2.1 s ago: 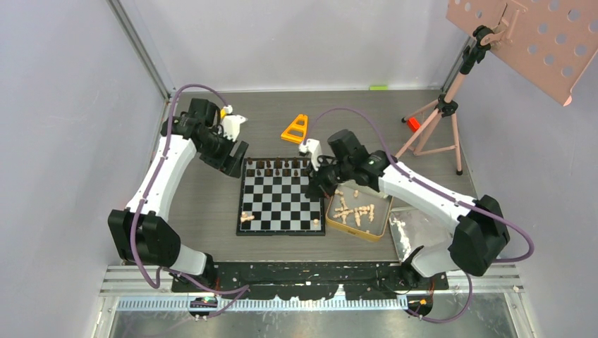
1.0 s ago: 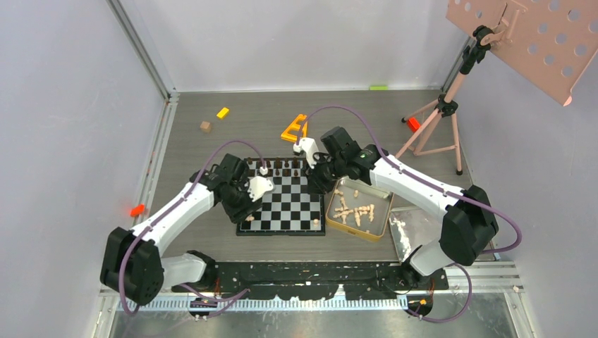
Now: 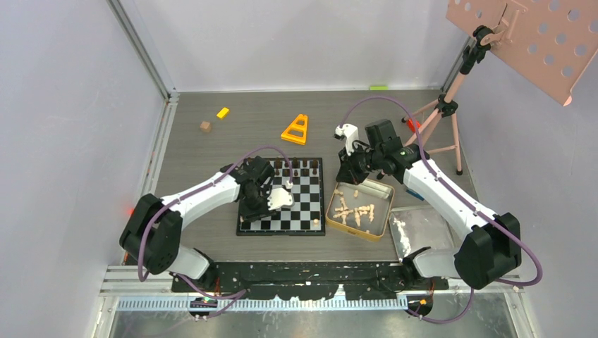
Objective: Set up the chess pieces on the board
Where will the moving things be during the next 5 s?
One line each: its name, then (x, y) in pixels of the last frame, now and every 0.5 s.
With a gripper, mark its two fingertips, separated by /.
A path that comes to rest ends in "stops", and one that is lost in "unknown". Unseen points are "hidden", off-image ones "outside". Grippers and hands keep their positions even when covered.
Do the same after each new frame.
robot's left gripper: (253, 212)/(254, 220) (253, 214)/(253, 221) (252, 218)/(252, 221) (270, 213)/(270, 216) (299, 220)/(298, 223) (305, 222)/(304, 225) (303, 221)/(303, 224) (303, 221)/(302, 224) (303, 217)/(302, 223) (302, 219)/(300, 226) (300, 223)/(299, 227)
robot's right gripper: (337, 179)/(337, 179) (337, 180)/(337, 179) (338, 179)/(338, 179) (341, 177)/(341, 177) (349, 171)/(349, 171) (352, 172)/(352, 172) stops

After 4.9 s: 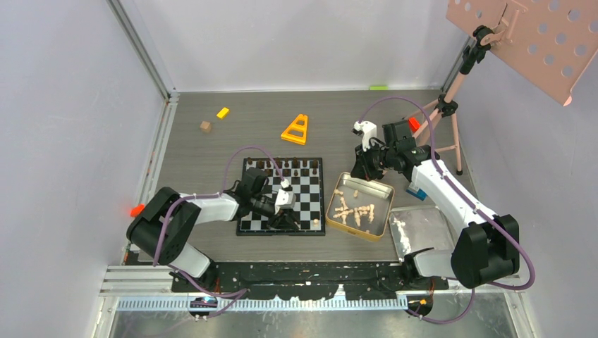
light wooden pawn: (356, 194) (356, 194) (356, 194) (356, 194) hidden (354, 195) (348, 192) (331, 195) (317, 212) stops
robot's left gripper: (300, 223)/(299, 228) (301, 219)/(300, 224) (301, 220)/(300, 225) (300, 220)/(299, 228) (299, 208)/(297, 223) (292, 195)/(292, 211) (284, 180)/(285, 197) (253, 168)/(264, 186) (238, 166)/(253, 185) stops
robot's right gripper: (353, 174)/(353, 174) (353, 174)/(353, 174) (353, 175)/(353, 175) (355, 182)/(357, 180) (357, 193)/(363, 190) (353, 194)/(358, 191) (353, 186)/(355, 184) (325, 194)/(326, 192) (315, 212)/(316, 210) stops

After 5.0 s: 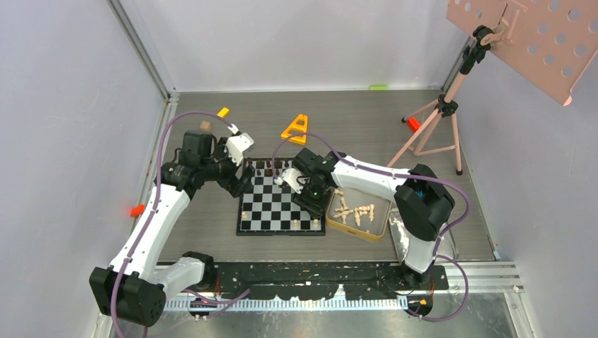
light wooden chess piece: (371, 215) (371, 215) (371, 215) (371, 215) (374, 215) (371, 206) (359, 189) (351, 185) (346, 180) stops
robot's left gripper: (235, 166)/(252, 185) (235, 166)/(253, 185) (239, 167)/(256, 187) (240, 168)/(256, 188) (241, 168)/(257, 188) (241, 168)/(257, 188) (261, 166)/(273, 185) (313, 173)/(315, 194) (340, 170)/(341, 190) (345, 173)/(345, 186) (346, 175)/(347, 186)
robot's right gripper: (314, 217)/(318, 208) (326, 190)/(333, 179) (359, 195)/(367, 189) (369, 212)/(378, 204) (370, 216)/(378, 210) (372, 206)/(375, 204) (367, 193)/(369, 190) (355, 190)/(357, 188) (352, 186)/(354, 184) stops

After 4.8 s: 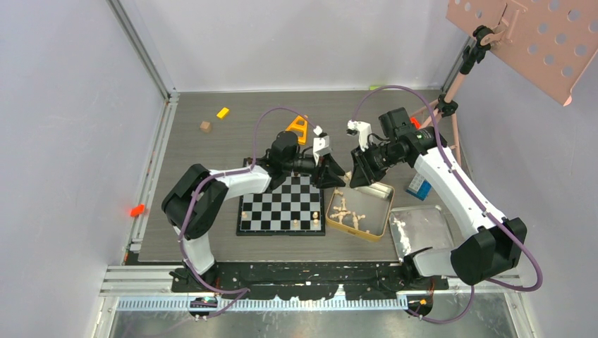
light wooden chess piece: (359, 217) (359, 217) (359, 217) (359, 217) (359, 217) (359, 217) (359, 217) (361, 206) (363, 192) (365, 179) (365, 177)
robot's left gripper: (346, 175)/(346, 184) (348, 172)/(349, 184) (348, 173)/(349, 180) (347, 177)/(348, 180) (348, 181)/(345, 199) (352, 178)/(349, 196) (350, 187)/(349, 190) (316, 182)/(316, 186) (267, 187)/(266, 191) (266, 191)/(265, 195) (268, 194)/(267, 198)
robot's right gripper: (351, 185)/(354, 183) (352, 183)/(355, 180) (352, 182)/(355, 180) (354, 182)/(356, 180) (356, 188)/(358, 186) (352, 192)/(354, 190) (353, 191)/(355, 189) (359, 186)/(361, 184) (363, 186)/(365, 184) stops

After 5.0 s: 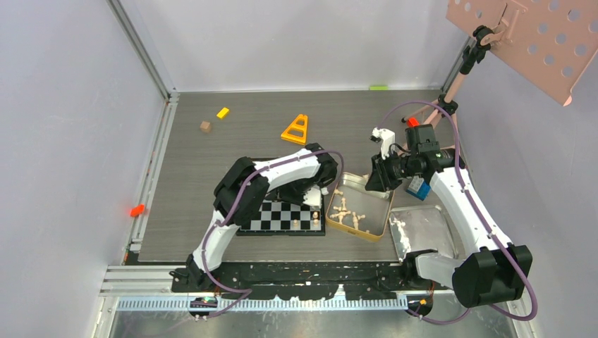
light wooden chess piece: hidden (274, 199) (273, 200) (273, 200) (273, 200) (273, 200) (274, 201) hidden hidden hidden (307, 225)
robot's left gripper: (267, 194)/(267, 198) (269, 194)/(267, 202) (270, 190)/(270, 203) (268, 193)/(275, 203) (272, 194)/(279, 202) (273, 197)/(278, 202) (273, 198)/(276, 200) (283, 208)/(285, 212) (288, 215)/(289, 219) (301, 208)/(302, 212) (308, 221)/(309, 225)

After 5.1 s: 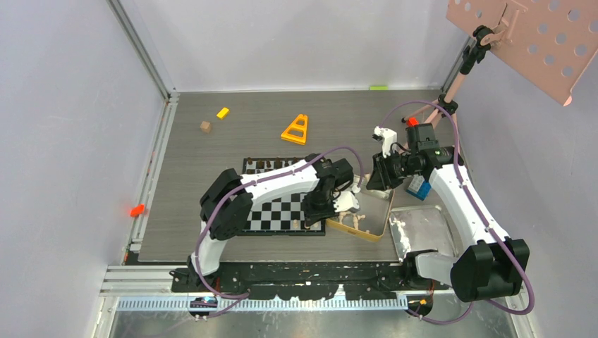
light wooden chess piece: (366, 177) (367, 177) (367, 177) (362, 183) (340, 180) (329, 176) (325, 171) (322, 165) (319, 158) (317, 149) (316, 147)
robot's left gripper: (309, 221)/(309, 225) (307, 221)/(308, 225) (307, 219)/(307, 224) (307, 191)/(311, 209) (310, 161)/(320, 173) (325, 166)/(330, 170) (328, 169)/(331, 171) (330, 169)/(330, 169) (315, 148)/(315, 147) (313, 143)/(314, 142) (313, 143)/(313, 142)
robot's right gripper: (368, 186)/(371, 185) (369, 186)/(372, 185) (369, 186)/(372, 185) (366, 189)/(369, 187) (340, 192)/(342, 189) (329, 182)/(331, 179) (329, 181)/(331, 178) (330, 179)/(333, 176) (327, 155)/(337, 146) (320, 150)/(326, 144) (319, 151)/(323, 147)

